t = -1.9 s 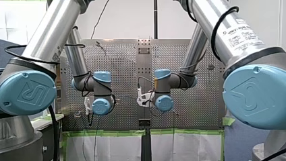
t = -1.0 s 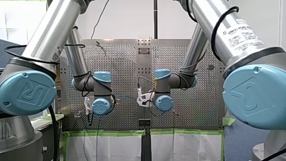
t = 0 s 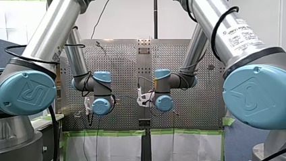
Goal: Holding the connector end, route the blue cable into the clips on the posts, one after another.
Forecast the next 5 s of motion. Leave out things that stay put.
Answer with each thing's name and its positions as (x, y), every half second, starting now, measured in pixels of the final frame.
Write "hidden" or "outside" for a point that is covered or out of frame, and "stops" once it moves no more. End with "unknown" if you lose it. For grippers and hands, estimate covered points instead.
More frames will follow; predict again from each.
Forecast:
blue cable: (99, 121) (99, 121) (99, 121) (99, 121) (99, 121) (99, 121) (99, 121) (98, 121) (96, 122) (94, 122) (93, 119)
robot's left gripper: (112, 98) (112, 98) (112, 98) (112, 98) (112, 98) (112, 98) (112, 98) (112, 98) (112, 99) (110, 103) (109, 100)

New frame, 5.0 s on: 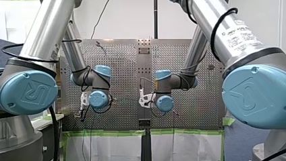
blue cable: (93, 119) (93, 113) (92, 105) (90, 99) (88, 96) (85, 94) (85, 93) (83, 92) (79, 92) (77, 92) (77, 92)
robot's left gripper: (109, 100) (109, 90) (106, 75) (102, 63) (98, 58) (96, 53) (96, 47) (93, 44) (92, 44) (91, 42) (90, 45)
robot's right gripper: (155, 97) (154, 87) (147, 68) (141, 62) (135, 62) (132, 53) (131, 51) (127, 45) (122, 45) (120, 46) (119, 44)

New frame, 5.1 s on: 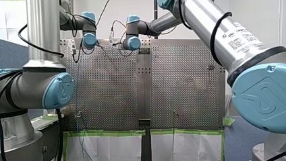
robot's left gripper: (90, 44) (90, 44) (91, 46) (89, 47) (90, 46) (90, 47) (91, 50) (88, 50) (89, 48) (87, 52) (88, 53)
robot's right gripper: (118, 45) (119, 46) (121, 46) (123, 47) (124, 48) stops

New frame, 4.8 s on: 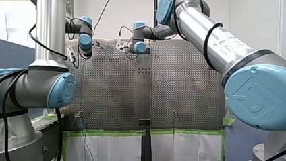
blue cable: (81, 93) (84, 93) (85, 91) (86, 90) (88, 90) (88, 90) (88, 90) stops
robot's left gripper: (88, 53) (88, 52) (91, 46) (94, 40) (97, 42) (97, 43) (98, 43) (103, 42) (105, 42) stops

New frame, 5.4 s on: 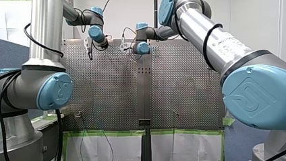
robot's left gripper: (106, 44) (106, 44) (106, 44) (108, 46) (116, 55) (121, 62) (126, 71) (129, 80) (128, 82) (131, 93) (132, 97)
robot's right gripper: (129, 50) (129, 50) (129, 50) (130, 51) (133, 62) (137, 70) (139, 76) (143, 84) (147, 90) (149, 95) (154, 103)

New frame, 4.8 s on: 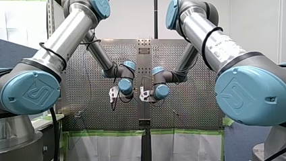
blue cable: (91, 89) (93, 89) (88, 87) (86, 84) (86, 82) (87, 81) (90, 82) (93, 82) (95, 82) (97, 82) (99, 82)
robot's left gripper: (131, 95) (134, 104) (143, 107) (148, 112) (149, 118) (155, 118) (161, 120) (167, 113) (168, 117) (171, 118) (174, 116)
robot's right gripper: (152, 100) (157, 109) (165, 114) (171, 115) (180, 114) (182, 110) (183, 110) (183, 112) (189, 111) (190, 111) (191, 116)

